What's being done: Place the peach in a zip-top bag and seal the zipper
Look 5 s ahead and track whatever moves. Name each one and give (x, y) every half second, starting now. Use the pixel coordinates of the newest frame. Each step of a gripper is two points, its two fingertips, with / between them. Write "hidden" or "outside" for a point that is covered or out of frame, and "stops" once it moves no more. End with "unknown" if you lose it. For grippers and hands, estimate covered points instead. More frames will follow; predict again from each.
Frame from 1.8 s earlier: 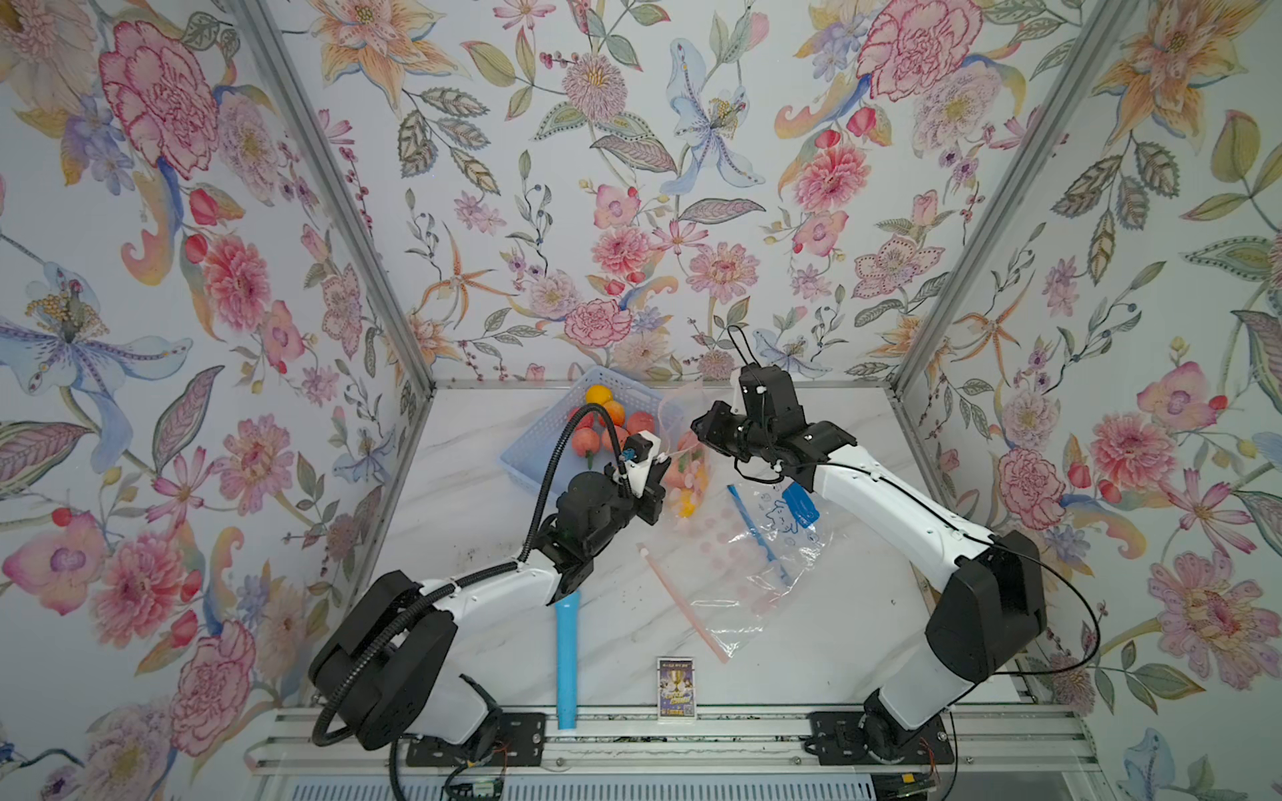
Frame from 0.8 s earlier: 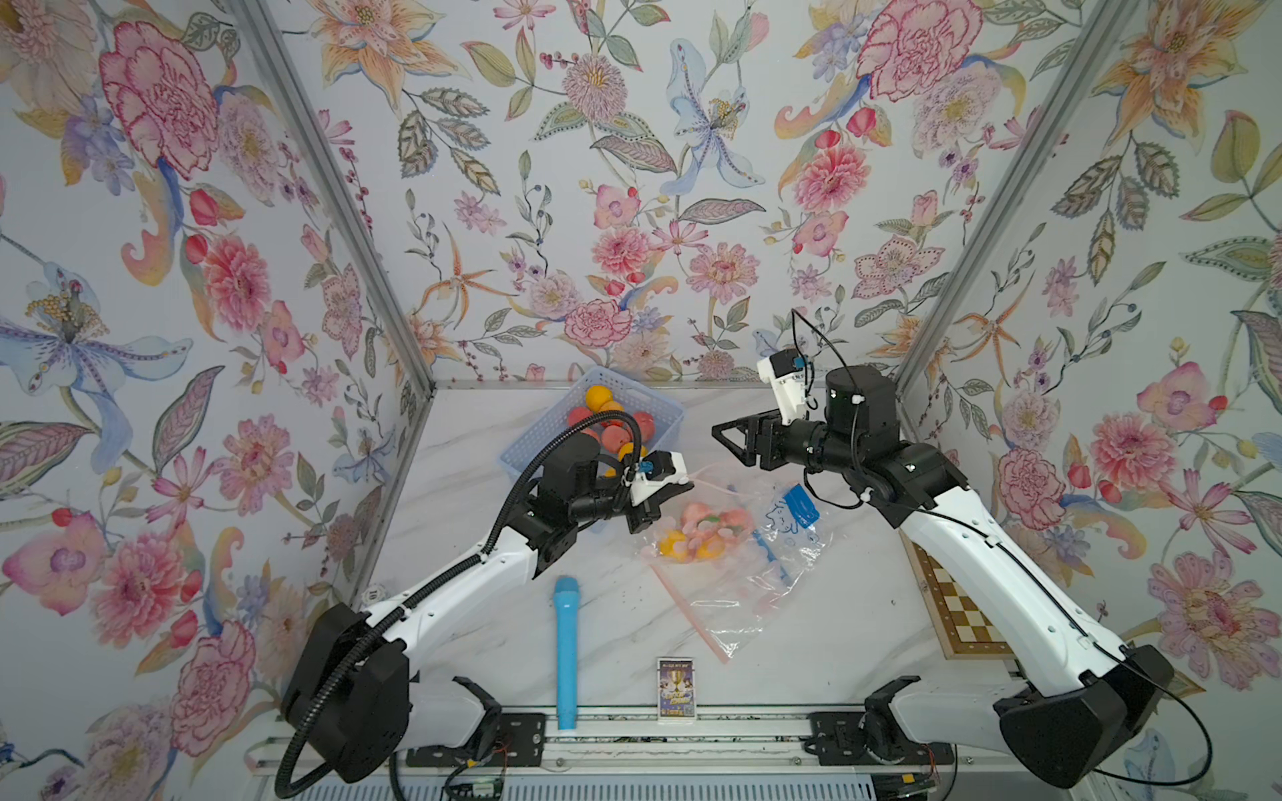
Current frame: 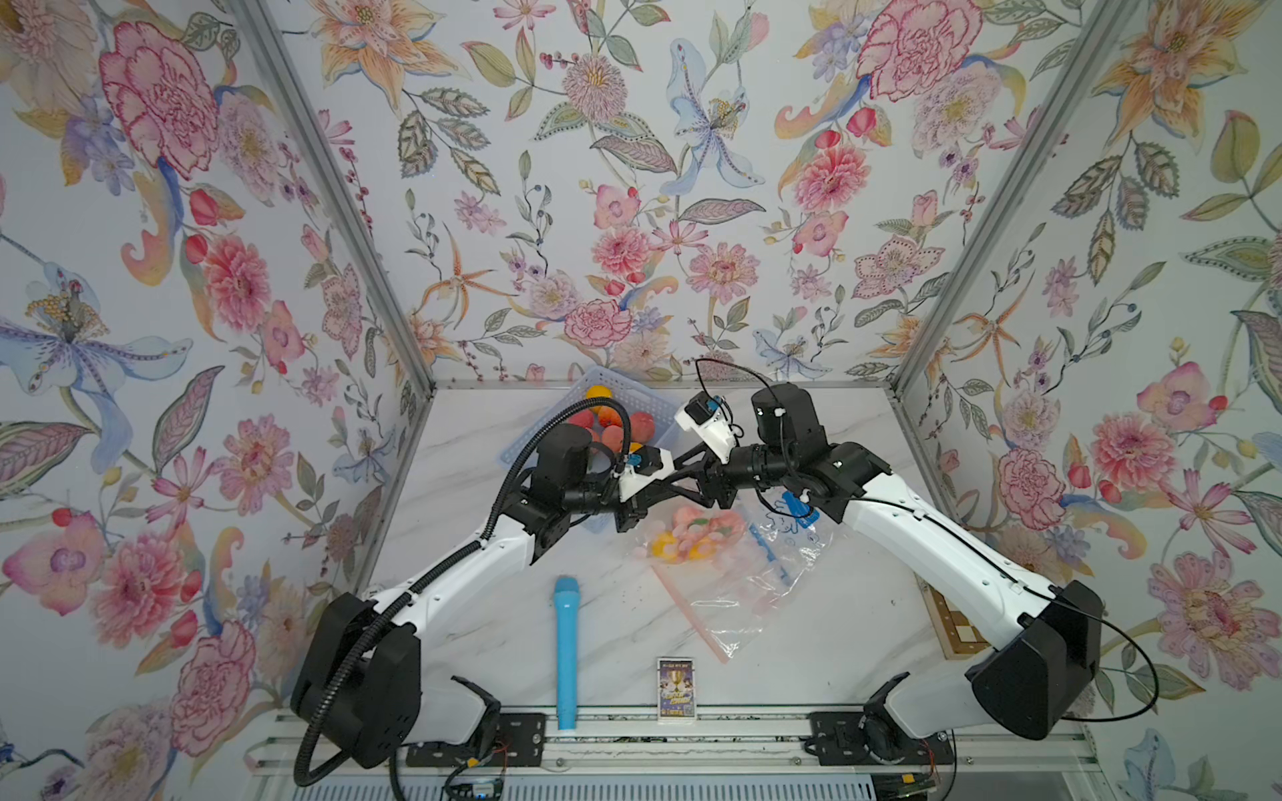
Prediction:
clear zip-top bag full of fruit: (693, 523) (691, 523) (689, 521) (685, 519) (672, 516) (661, 508) (649, 501) (631, 487) (615, 481) stops
robot's left gripper: (681, 490)/(681, 491) (678, 486)/(678, 486) (677, 484)/(677, 485) (673, 480)/(674, 480) (662, 474)/(663, 475) (644, 464)/(644, 464) (623, 452)/(624, 453) (593, 437)/(593, 437) (560, 432)/(560, 432) (560, 432)/(561, 432) (591, 444)/(591, 444)

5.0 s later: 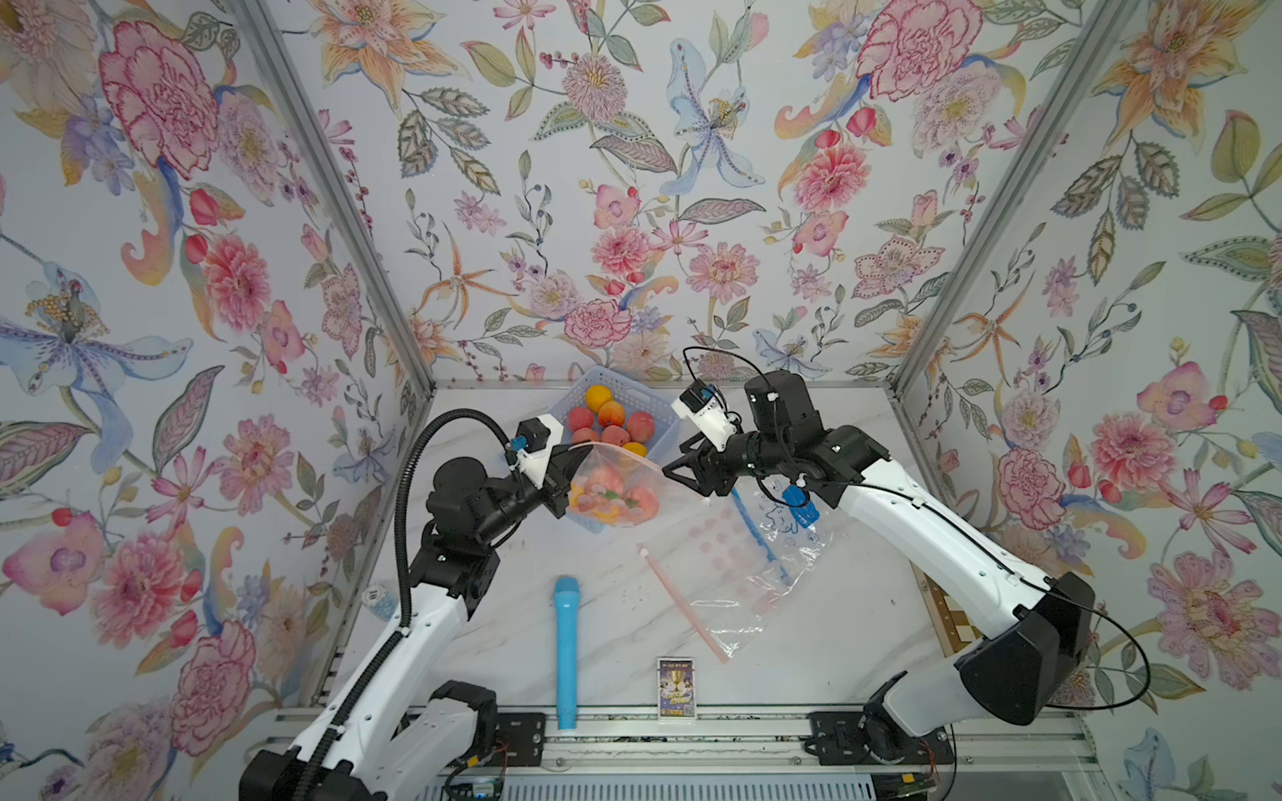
clear zip-top bag full of fruit: (613, 485) (612, 485) (611, 485) (622, 483) (741, 393) (817, 382) (816, 405) (815, 428) stops
robot's left gripper: (591, 444)/(591, 444) (595, 442)/(595, 442) (595, 440)/(595, 440) (579, 425)/(607, 446) (557, 409)/(602, 435) (559, 412)/(602, 431) (557, 410)/(600, 426) (557, 410)/(600, 426) (556, 409)/(600, 424) (550, 409)/(594, 419) (525, 421)/(572, 419)
robot's right gripper: (665, 472)/(680, 452) (645, 486)/(655, 472) (643, 479)/(653, 465) (651, 463)/(651, 463) (767, 384)/(767, 384) (838, 363)/(839, 363) (840, 392)/(840, 392) (814, 421)/(815, 421) (784, 415)/(790, 415) (810, 397)/(836, 398) (728, 469)/(755, 465)

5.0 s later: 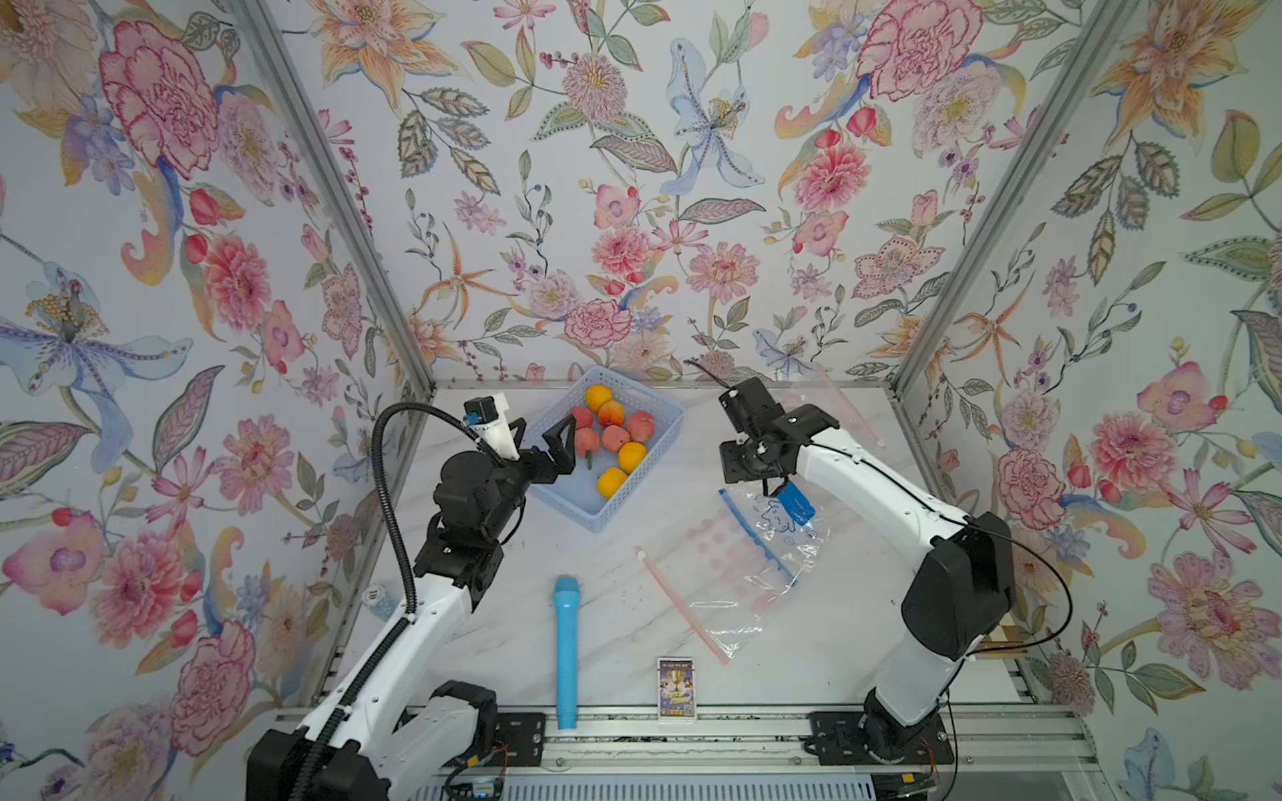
pink-dotted zip-top bag with pink zipper: (723, 575) (723, 575) (723, 579) (723, 581) (721, 573) (732, 531) (717, 496) (713, 489) (704, 476) (694, 465) (707, 469)
robot's left gripper: (525, 421)/(572, 419) (496, 438)/(545, 425) (491, 445)/(539, 428) (491, 445)/(538, 428) (495, 446)/(541, 430) (560, 462)/(603, 456) (634, 469)/(667, 470) (652, 470)/(676, 472) (659, 468)/(662, 468) (642, 472)/(646, 472) (637, 473)/(678, 478)
robot's right gripper: (728, 469)/(755, 465) (667, 566)/(692, 557) (666, 606)/(693, 599) (679, 605)/(696, 602) (690, 593)/(690, 593) (689, 527)/(689, 527) (677, 491)/(677, 491) (675, 482)/(675, 482) (683, 461)/(683, 461) (724, 448)/(724, 448) (714, 458)/(714, 457)

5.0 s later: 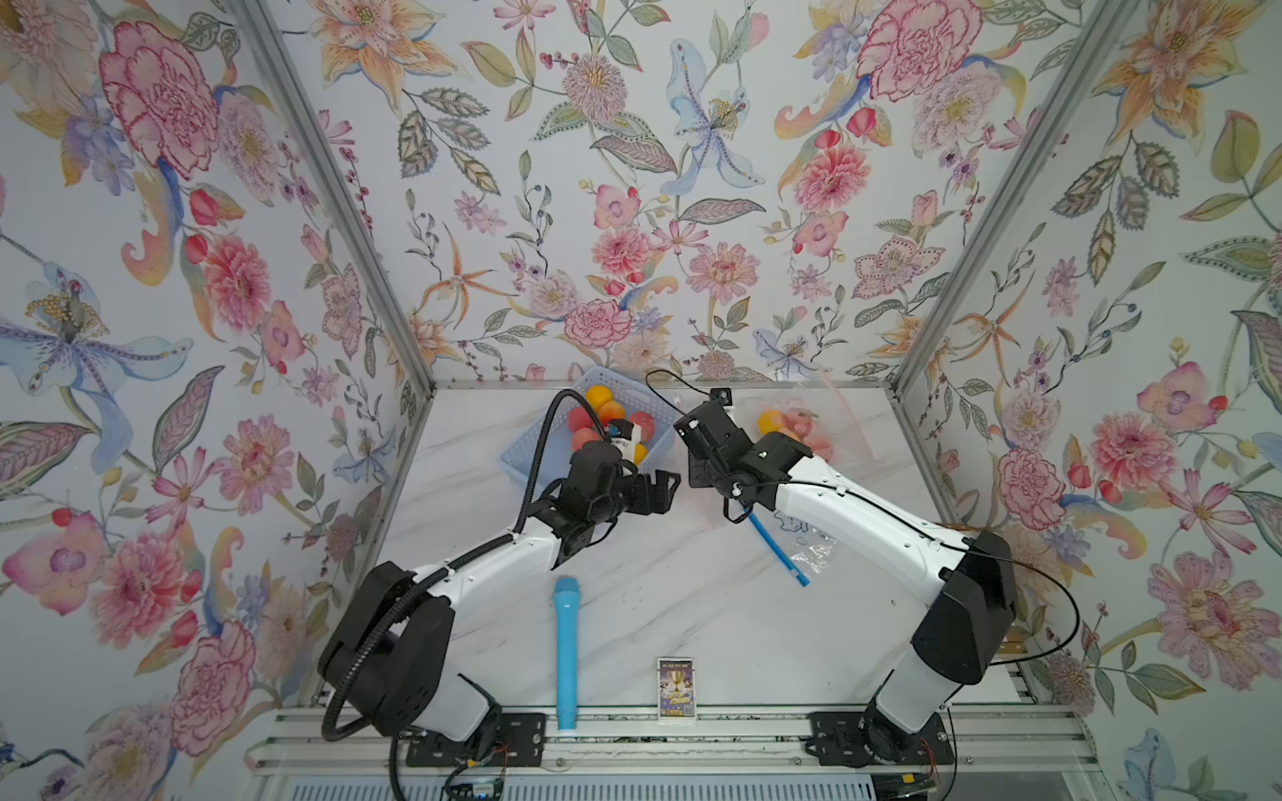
pink peach: (587, 443) (587, 443) (587, 443) (587, 443) (588, 438) (590, 427) (622, 427) (653, 436) (659, 453) (662, 460) (665, 462)
robot's left gripper: (637, 473)/(678, 478) (569, 441)/(614, 440) (561, 430)/(599, 428) (565, 435)/(597, 433) (573, 441)/(595, 439) (574, 425)/(596, 422) (621, 421)/(642, 422) (648, 440)/(668, 441) (645, 449)/(668, 451) stops
robot's right gripper: (714, 458)/(714, 457) (701, 456)/(702, 456) (697, 460)/(697, 460) (692, 456)/(692, 456) (692, 456)/(692, 456) (690, 456)/(690, 456) (679, 458)/(679, 458) (676, 456)/(676, 456) (671, 459)/(671, 459) stops

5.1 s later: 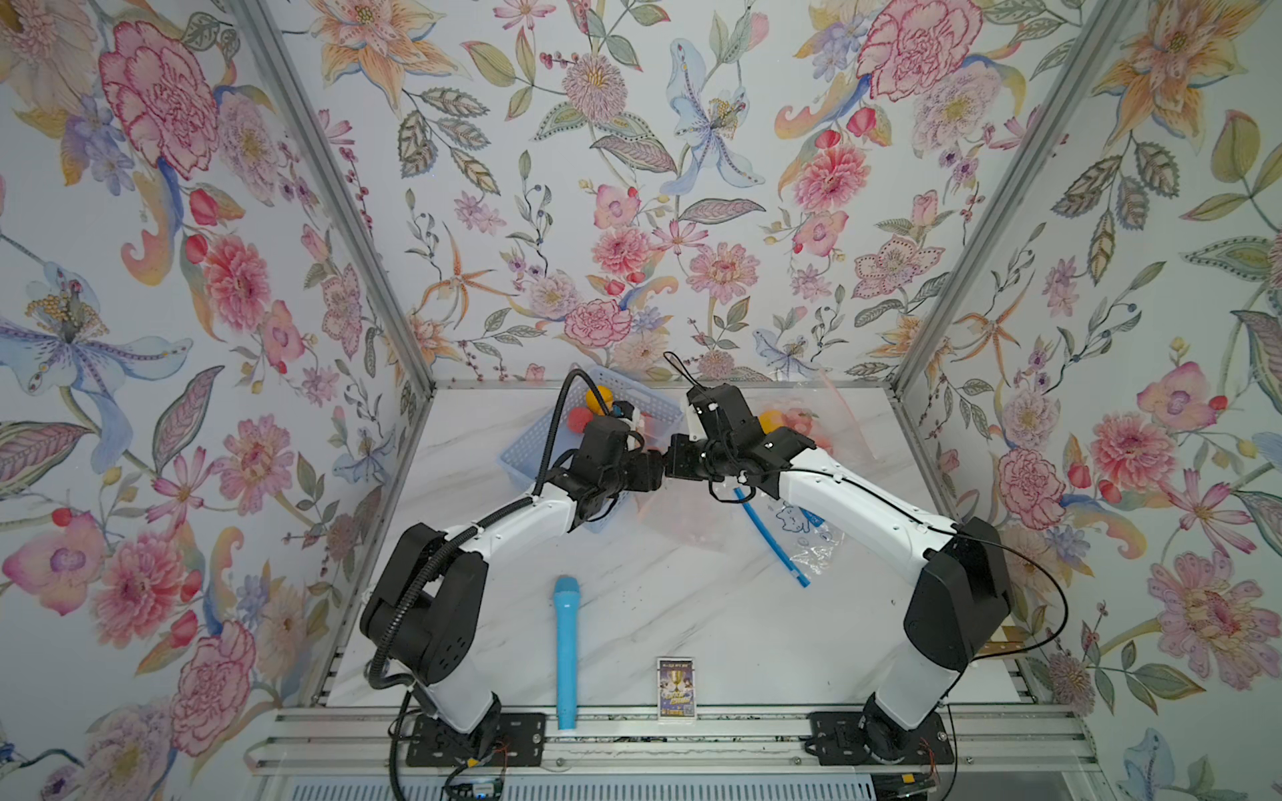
pink peach: (665, 463) (671, 463) (702, 483) (698, 486) (695, 482) (692, 479) (691, 479) (687, 481) (695, 487) (702, 493) (704, 493)
robot's left gripper: (635, 461)/(667, 463) (633, 454)/(677, 458) (627, 448)/(663, 448) (637, 465)/(660, 464) (658, 455)/(659, 455) (669, 453)/(670, 453) (672, 451)/(673, 452) (662, 451)/(662, 451) (637, 458)/(646, 459) (604, 454)/(645, 452) (564, 411)/(609, 412)
robot's right gripper: (663, 460)/(663, 460) (675, 449)/(675, 449) (671, 451)/(672, 451) (669, 459)/(669, 459) (675, 462)/(692, 464) (682, 452)/(725, 456) (681, 452)/(711, 453) (696, 460)/(696, 460) (733, 452)/(734, 452) (717, 469)/(717, 469) (707, 458)/(707, 458)

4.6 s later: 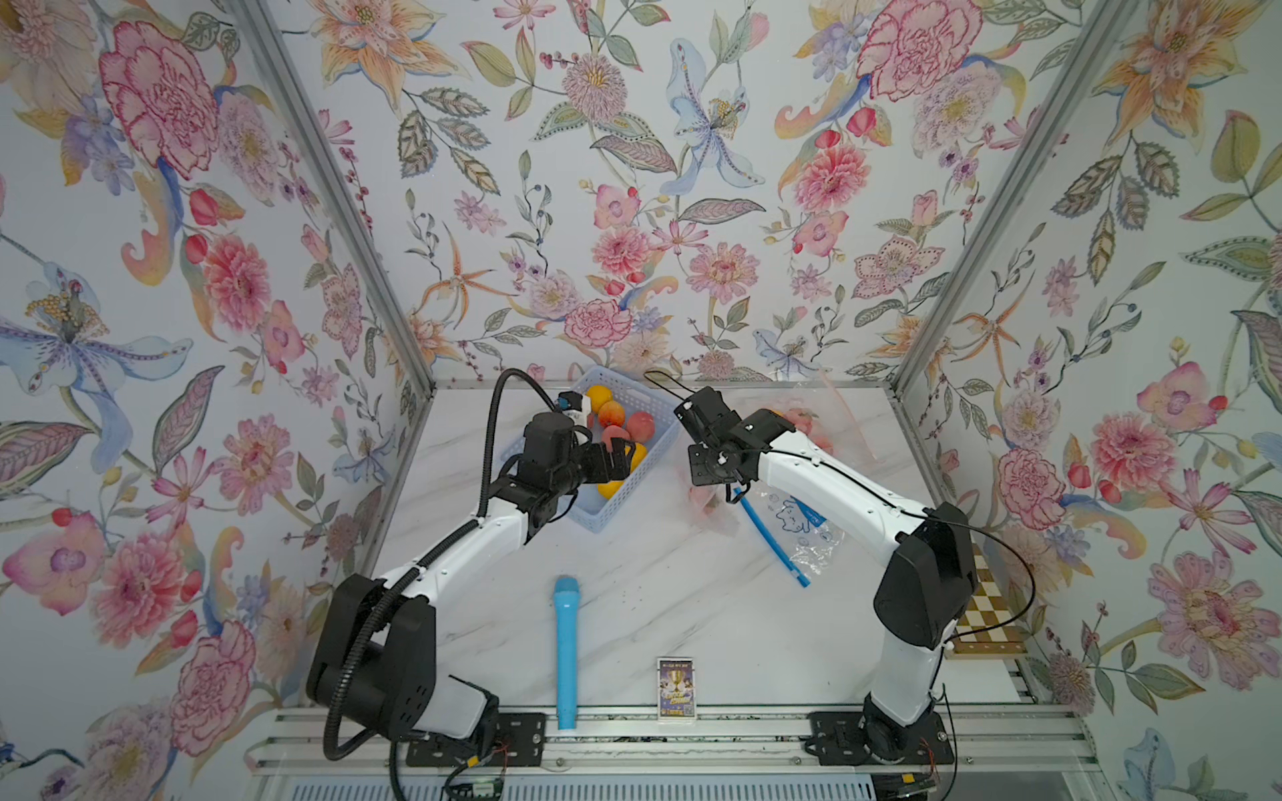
pink peach: hidden hidden hidden hidden hidden (581, 419) (624, 423) (667, 428) (684, 451) (694, 480) (705, 509)
robot's left gripper: (591, 448)/(635, 446) (564, 412)/(604, 414) (565, 400)/(596, 398) (566, 417)/(595, 414) (567, 412)/(591, 409) (575, 422)/(593, 419) (618, 402)/(636, 402) (661, 416)/(679, 419) (655, 444)/(680, 449) (643, 429)/(679, 437) (581, 420)/(618, 420)
robot's right gripper: (714, 466)/(715, 466) (706, 458)/(707, 458) (704, 457)/(704, 457) (703, 457)/(703, 457) (702, 458)/(703, 458) (700, 453)/(700, 453) stops

